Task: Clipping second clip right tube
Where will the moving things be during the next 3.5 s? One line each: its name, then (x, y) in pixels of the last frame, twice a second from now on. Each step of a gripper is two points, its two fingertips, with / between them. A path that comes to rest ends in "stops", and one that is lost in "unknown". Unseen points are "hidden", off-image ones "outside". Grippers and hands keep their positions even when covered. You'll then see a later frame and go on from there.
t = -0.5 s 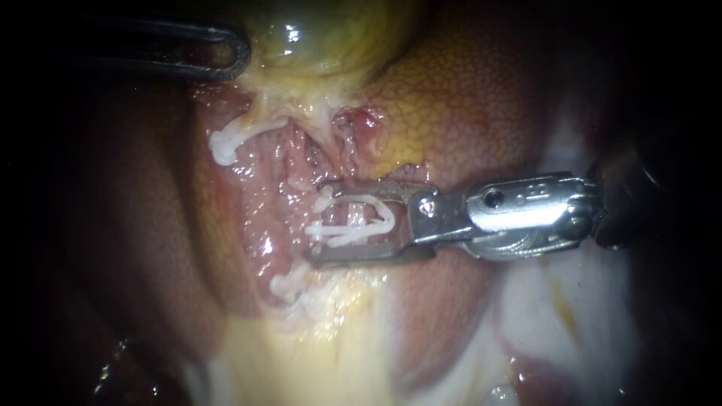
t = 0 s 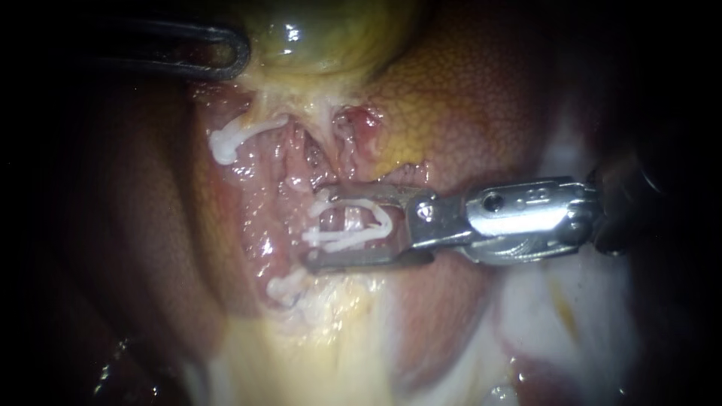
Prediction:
white surgical clip: (352, 223) (378, 226) (403, 228) (384, 231) (353, 233) (334, 234) (331, 232) (329, 230)
white surgical clip: (343, 235) (337, 246) (331, 258) (327, 248) (323, 233) (323, 232) (328, 253) (332, 271)
right gripper: (315, 194)/(306, 264) (337, 196)/(331, 269) (360, 197)/(357, 274) (341, 203)/(338, 276) (311, 211)/(308, 276) (290, 219)/(287, 272) (281, 227)/(281, 263) (274, 233)/(276, 255)

